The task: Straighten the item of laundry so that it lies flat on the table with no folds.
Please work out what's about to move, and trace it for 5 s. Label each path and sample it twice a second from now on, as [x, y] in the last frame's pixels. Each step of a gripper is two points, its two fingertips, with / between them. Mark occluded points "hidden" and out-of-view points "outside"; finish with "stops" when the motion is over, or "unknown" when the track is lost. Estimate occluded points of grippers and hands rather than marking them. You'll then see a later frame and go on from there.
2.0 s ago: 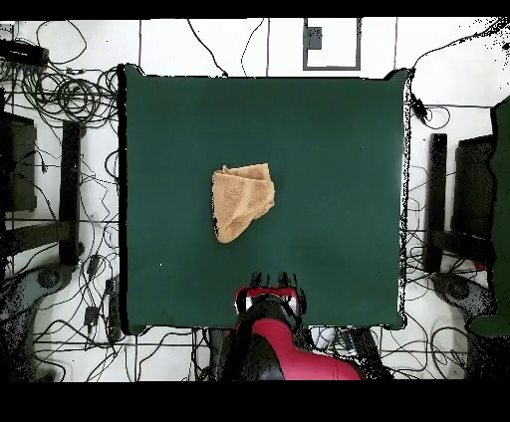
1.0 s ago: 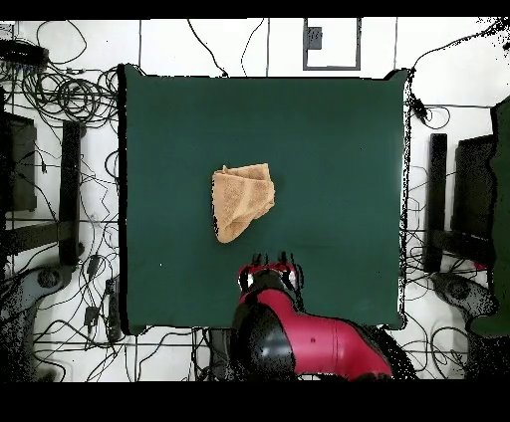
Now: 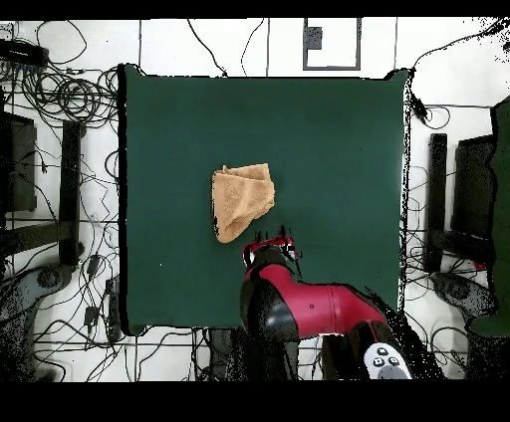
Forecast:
robot gripper: [259, 232]/[283, 226] [267, 232]/[289, 225] [263, 242]/[285, 234] [258, 236]/[278, 226] [257, 220]/[277, 211] [252, 208]/[273, 198] [253, 199]/[272, 188] [255, 195]/[274, 184] [252, 199]/[270, 185] [250, 204]/[266, 191] [269, 199]/[288, 187]

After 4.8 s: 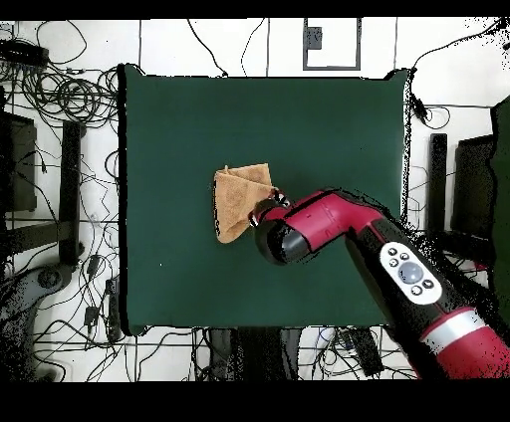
robot gripper: [257, 202]/[274, 190] [288, 195]/[308, 182] [289, 194]/[309, 182] [279, 195]/[299, 183] [270, 194]/[290, 184] [263, 193]/[283, 184] [261, 193]/[280, 184] [261, 193]/[280, 184] [262, 193]/[281, 183] [265, 193]/[284, 182] [262, 195]/[280, 185]

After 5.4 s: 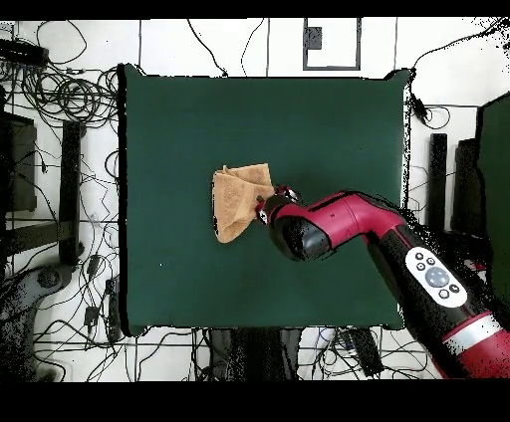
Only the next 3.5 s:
robot gripper: [259, 197]/[277, 186] [257, 198]/[275, 187] [262, 195]/[270, 190] [264, 194]/[269, 191] [273, 196]/[278, 192] [300, 207]/[306, 203] [329, 221]/[335, 217] [325, 221]/[331, 217]

